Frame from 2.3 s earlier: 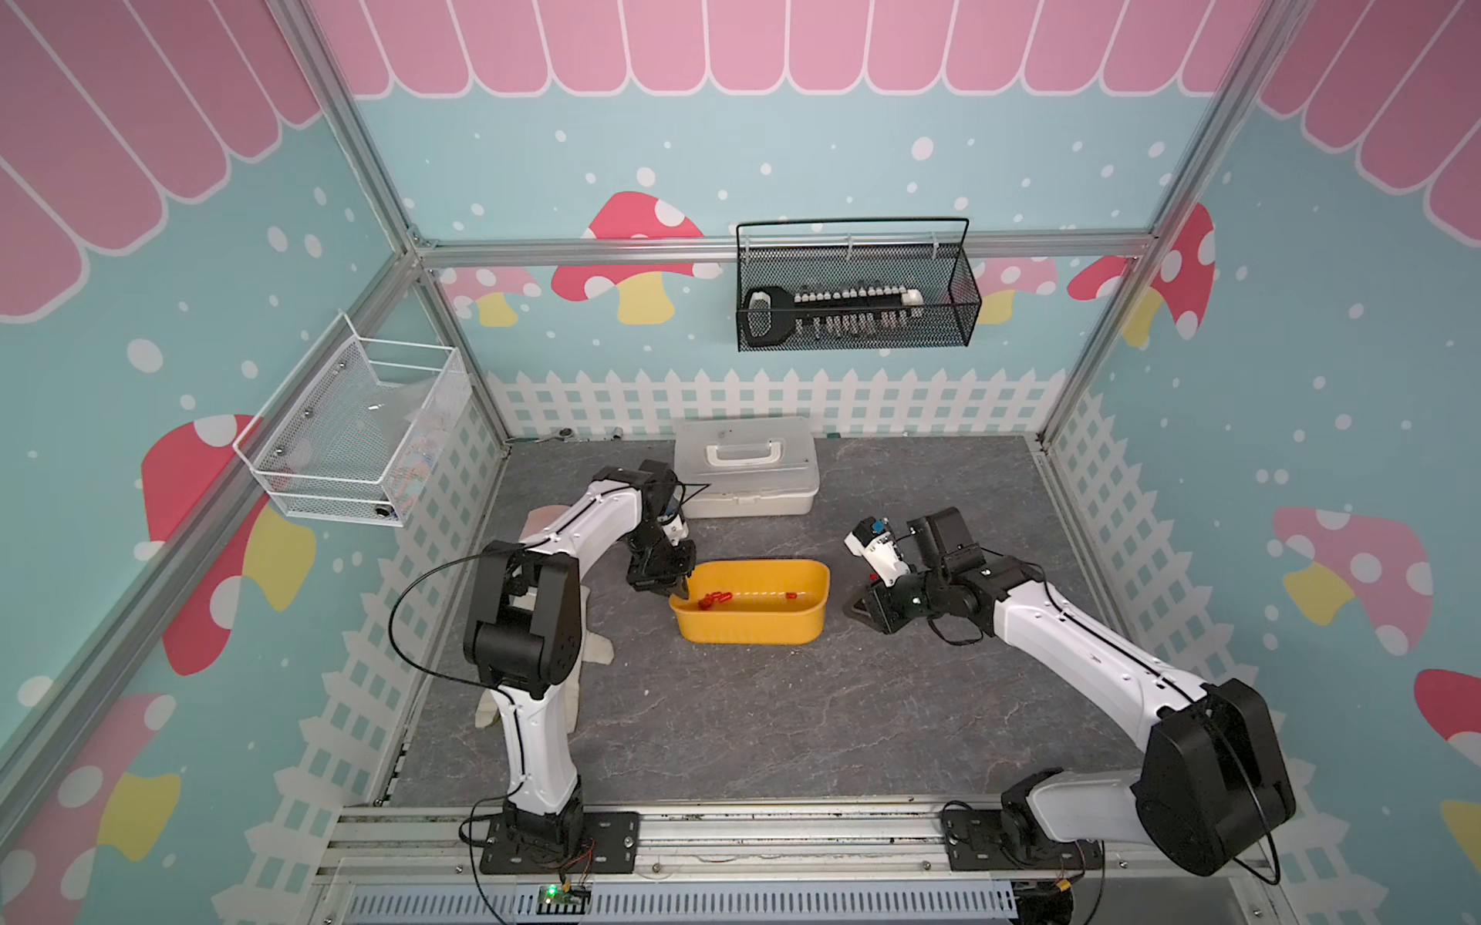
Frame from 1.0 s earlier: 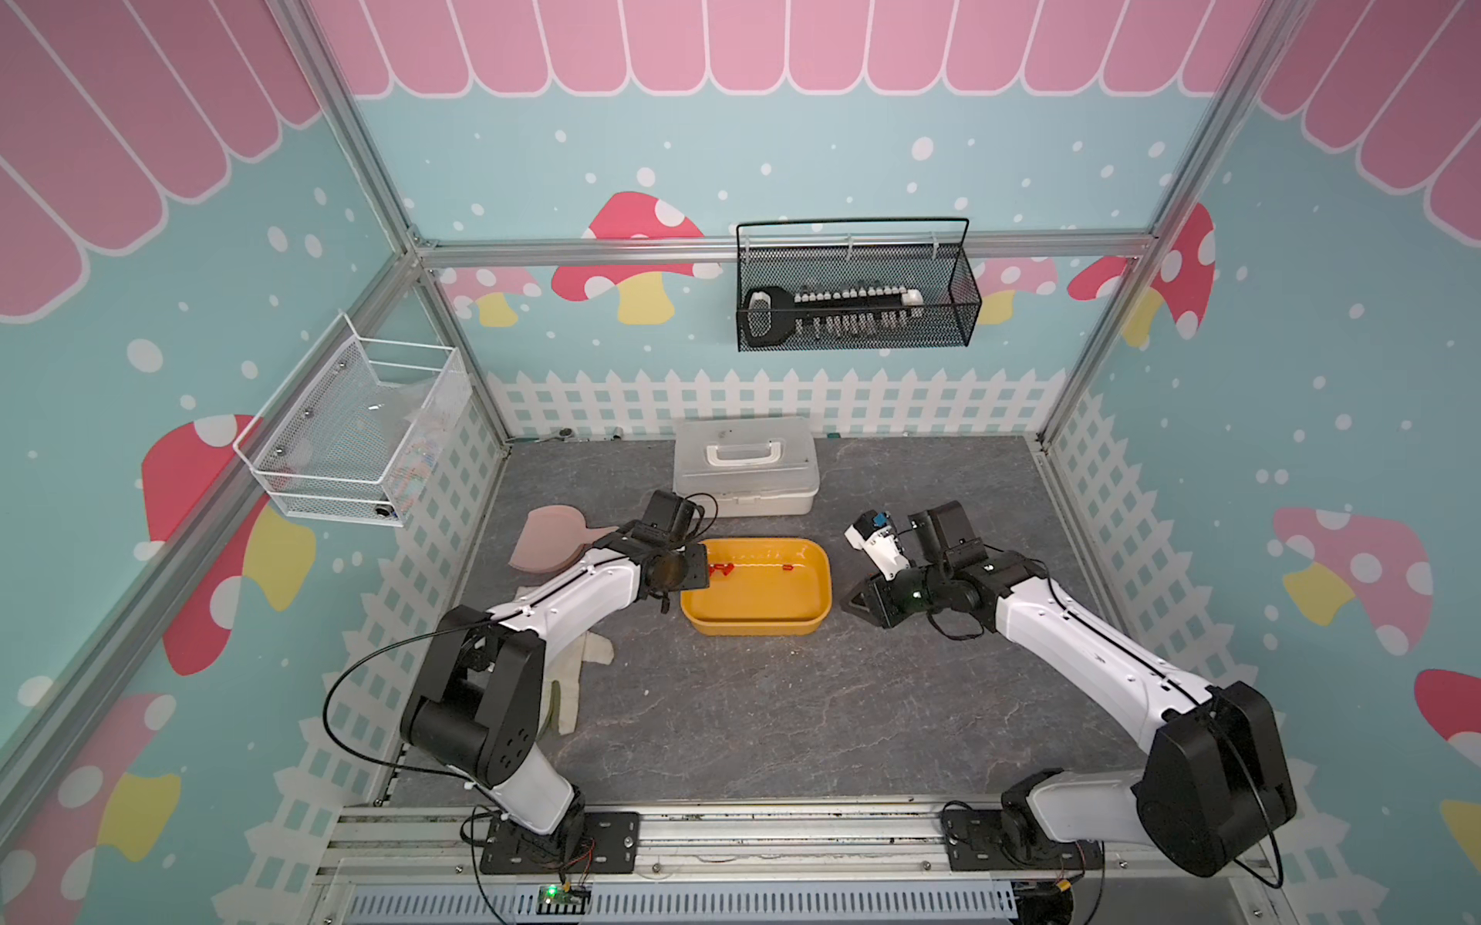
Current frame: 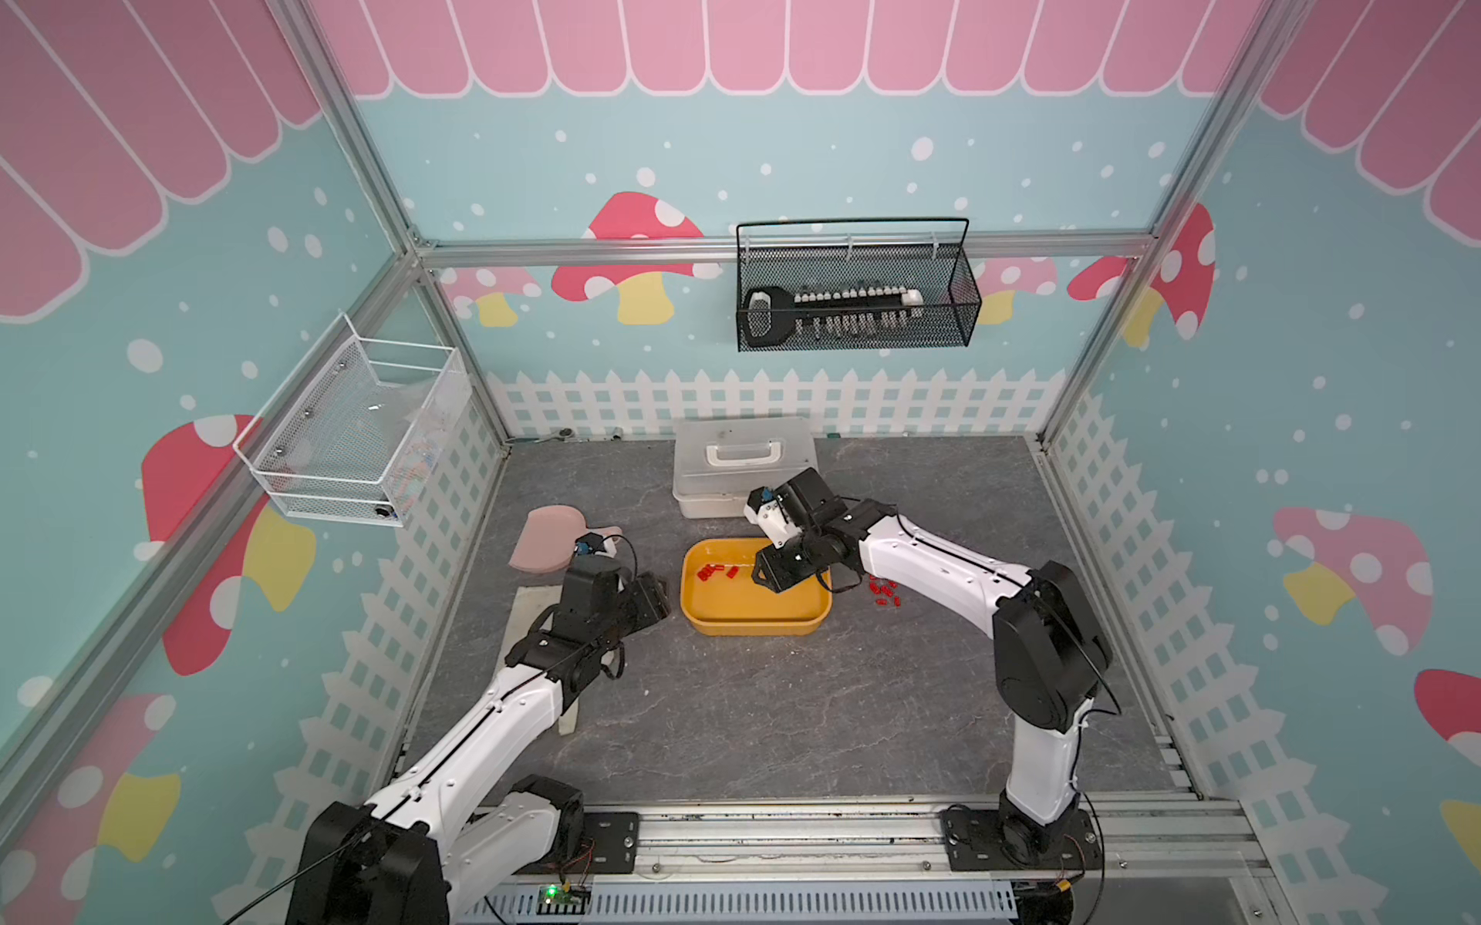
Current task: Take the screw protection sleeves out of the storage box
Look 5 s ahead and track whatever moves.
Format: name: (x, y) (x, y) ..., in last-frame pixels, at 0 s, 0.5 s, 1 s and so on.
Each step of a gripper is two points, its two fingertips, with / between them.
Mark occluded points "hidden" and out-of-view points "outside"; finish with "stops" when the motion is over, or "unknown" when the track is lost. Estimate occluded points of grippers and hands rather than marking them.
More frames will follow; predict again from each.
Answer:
robot's right gripper: (756, 577)/(770, 570) (731, 581)/(749, 575) (729, 579)/(748, 573) (722, 573)/(740, 569) (721, 574)/(738, 570) (724, 575)/(735, 572) (731, 564)/(740, 561) (729, 557)/(742, 554) (726, 573)/(741, 570) stops

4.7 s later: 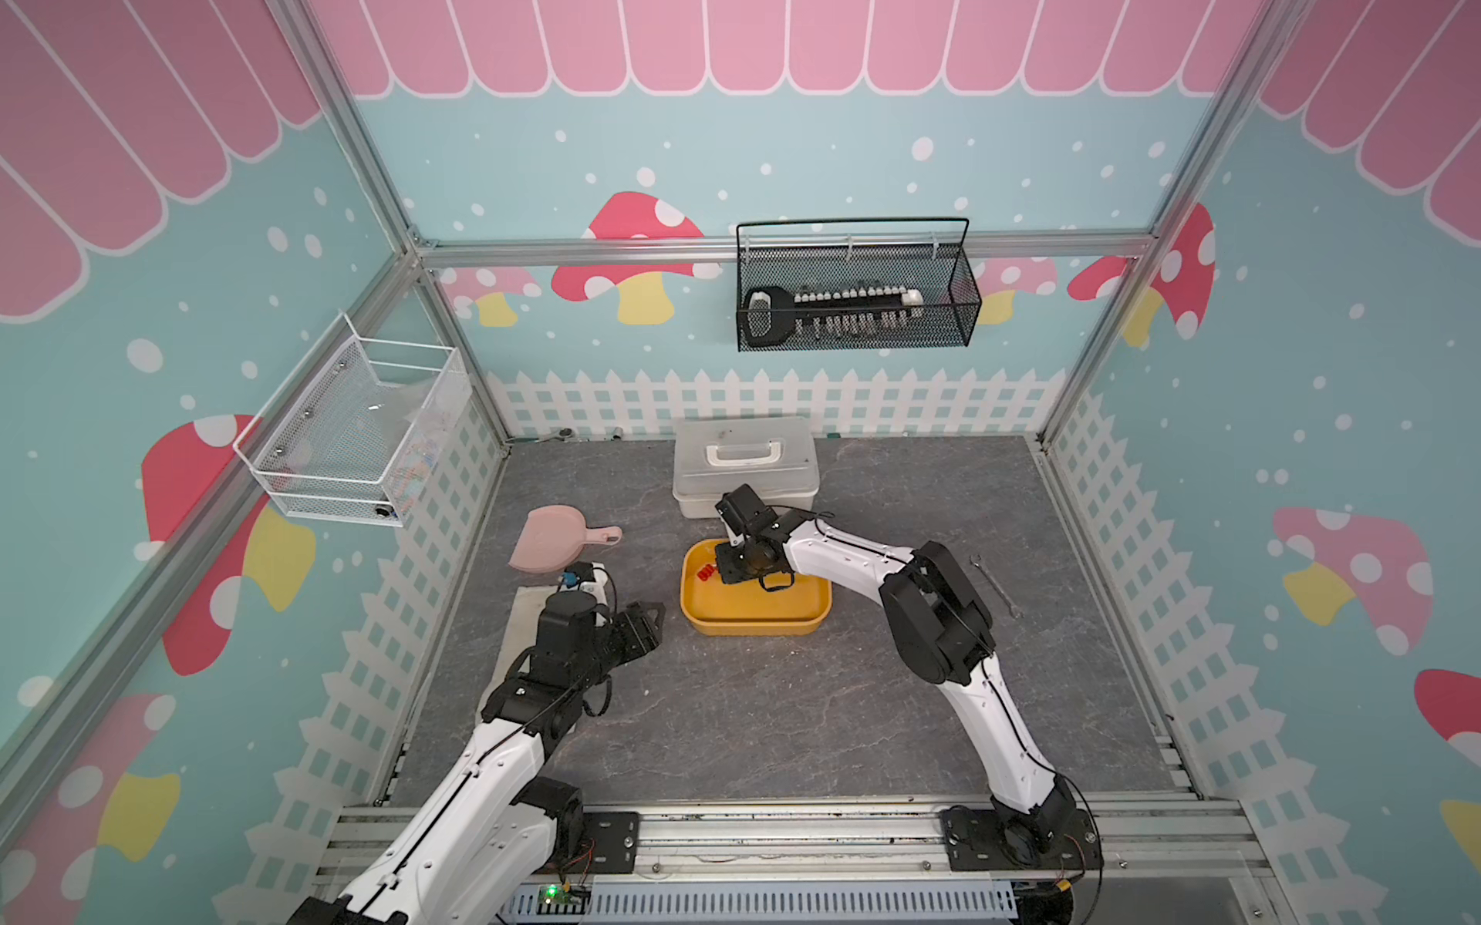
robot's right gripper: (726, 569)/(735, 567) (733, 569)/(740, 567) (755, 531)/(762, 530) (856, 544)/(863, 544) (888, 567)/(895, 567) (905, 578)/(912, 578) (900, 587)/(907, 588) (895, 582)/(906, 582) (896, 567)/(911, 567) (884, 547)/(900, 546) (810, 549)/(830, 540)

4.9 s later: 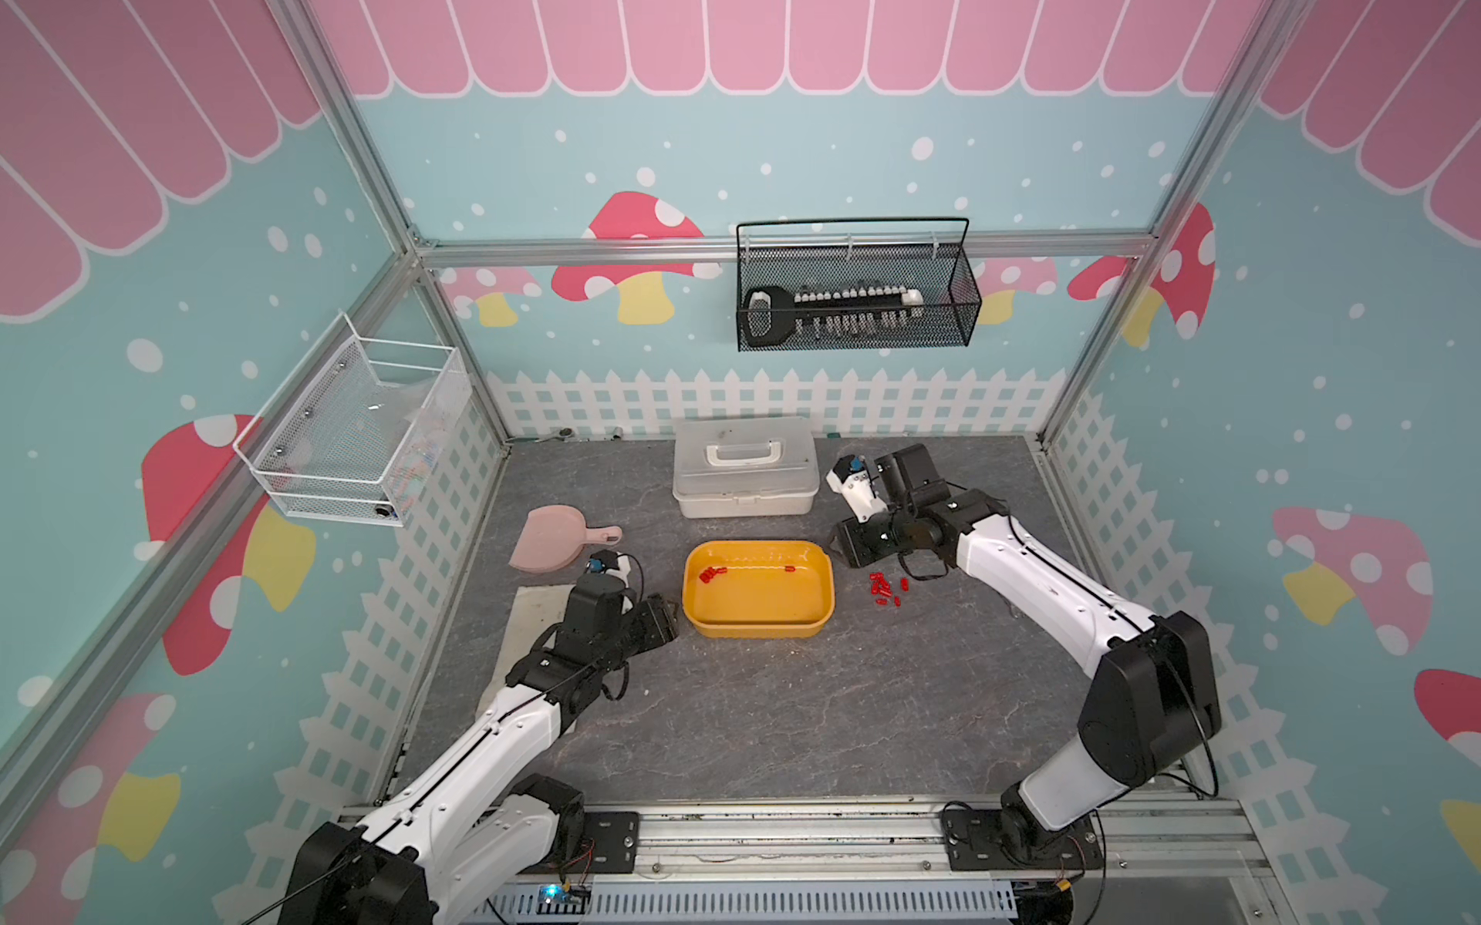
robot's right gripper: (826, 547)/(844, 540) (769, 569)/(790, 562) (772, 573)/(792, 567) (775, 570)/(796, 565) (778, 566)/(799, 562) (781, 569)/(801, 566) (778, 565)/(798, 563) (777, 560)/(788, 559) (786, 564)/(797, 562) (812, 543)/(824, 543) (870, 554)/(882, 555)

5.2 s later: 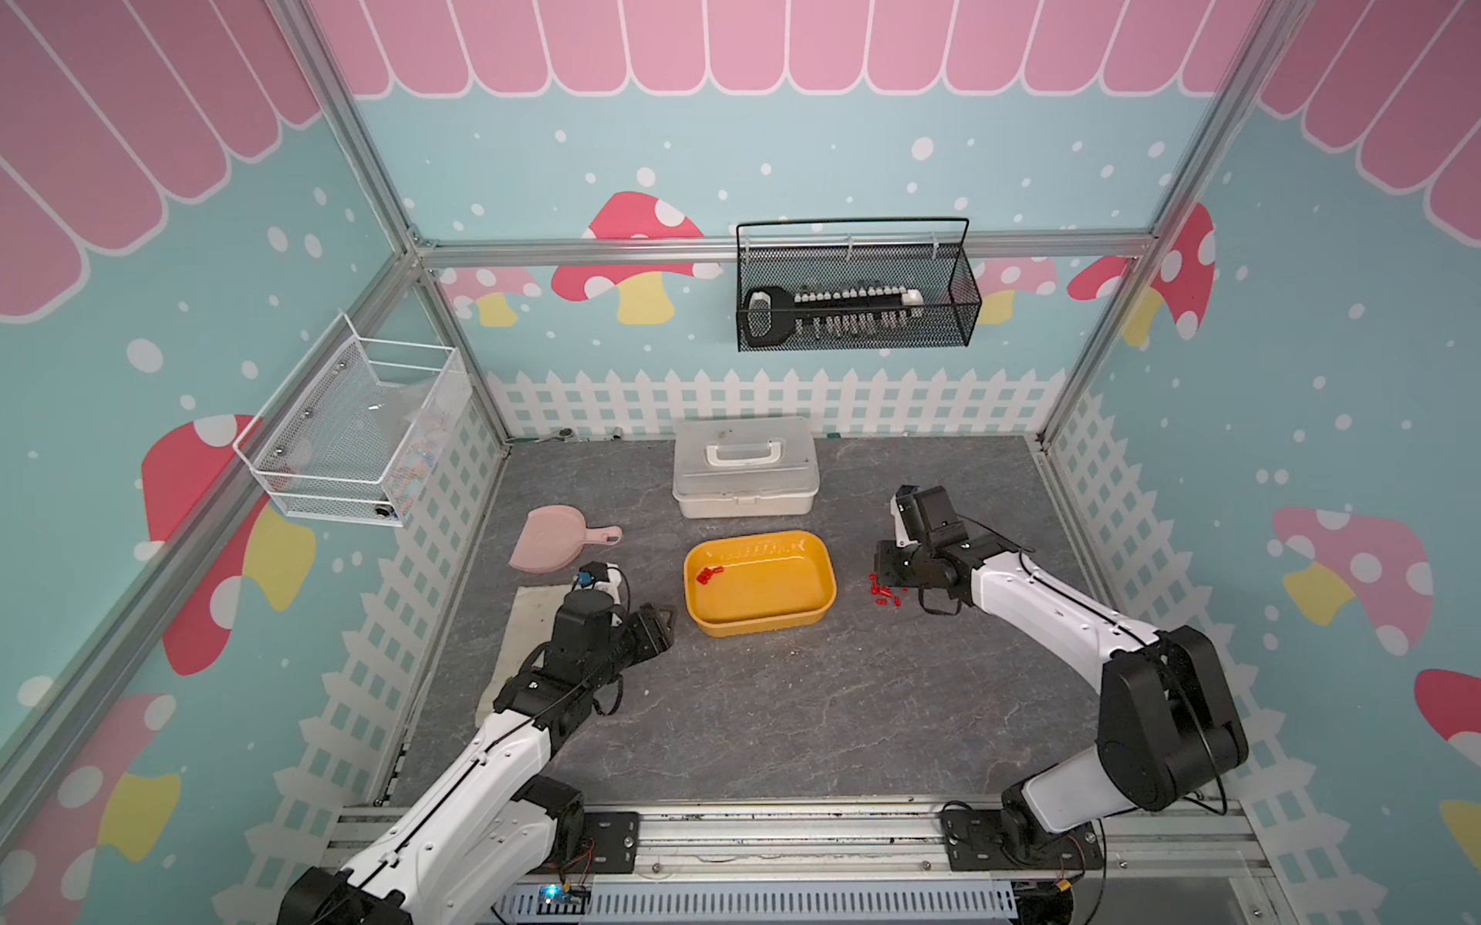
robot's left gripper: (644, 623)/(675, 611) (646, 624)/(677, 611) (649, 623)/(681, 610) (650, 624)/(682, 612) (656, 622)/(687, 610) (648, 622)/(680, 610) (639, 620)/(675, 609) (632, 634)/(668, 621) (641, 631)/(674, 617) (659, 594)/(690, 579) (662, 582)/(690, 566)
robot's right gripper: (879, 564)/(891, 565) (899, 582)/(910, 583) (901, 599)/(913, 600) (903, 601)/(914, 602) (901, 598)/(914, 600) (897, 591)/(915, 593) (873, 585)/(893, 584) (826, 574)/(838, 568) (742, 562)/(750, 556) (724, 567)/(730, 559) (723, 572)/(728, 564)

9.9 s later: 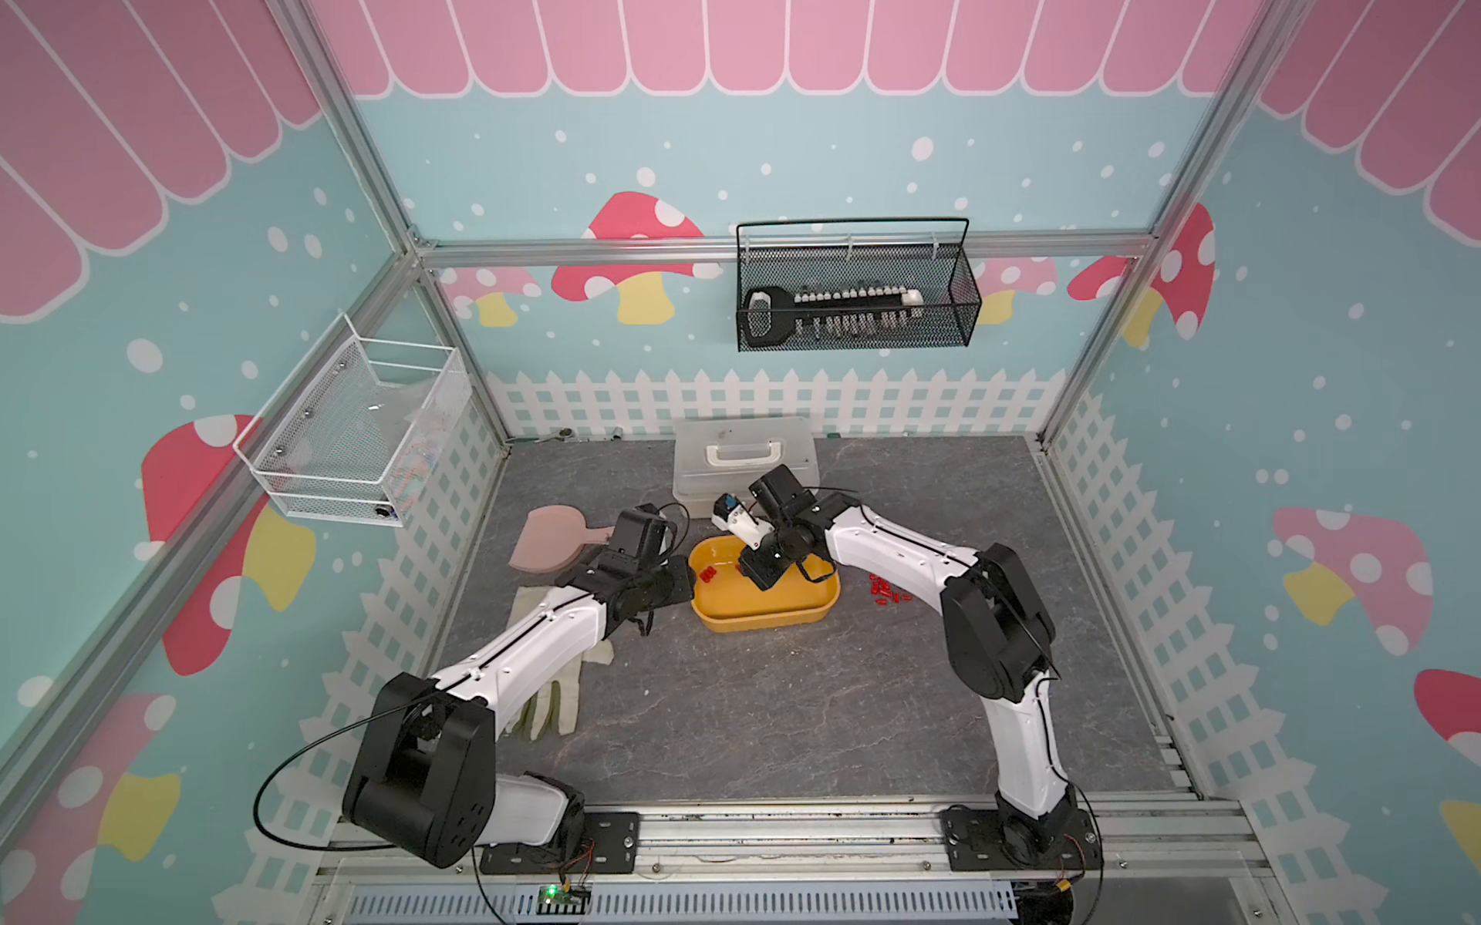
robot's left gripper: (675, 581)/(695, 577) (676, 582)/(696, 578) (664, 608)/(684, 604) (664, 613)/(684, 608) (666, 615)/(686, 611) (667, 618)/(687, 613) (663, 617)/(687, 611) (659, 594)/(686, 589) (676, 575)/(703, 571) (690, 579)/(698, 578) (687, 564)/(690, 565)
robot's right gripper: (743, 571)/(744, 569) (793, 574)/(796, 571) (872, 583)/(876, 581) (897, 591)/(902, 590) (906, 607)/(912, 606) (905, 613)/(913, 612) (896, 591)/(927, 588) (899, 577)/(931, 573) (895, 583)/(923, 580) (891, 586)/(916, 583) (886, 588)/(909, 585)

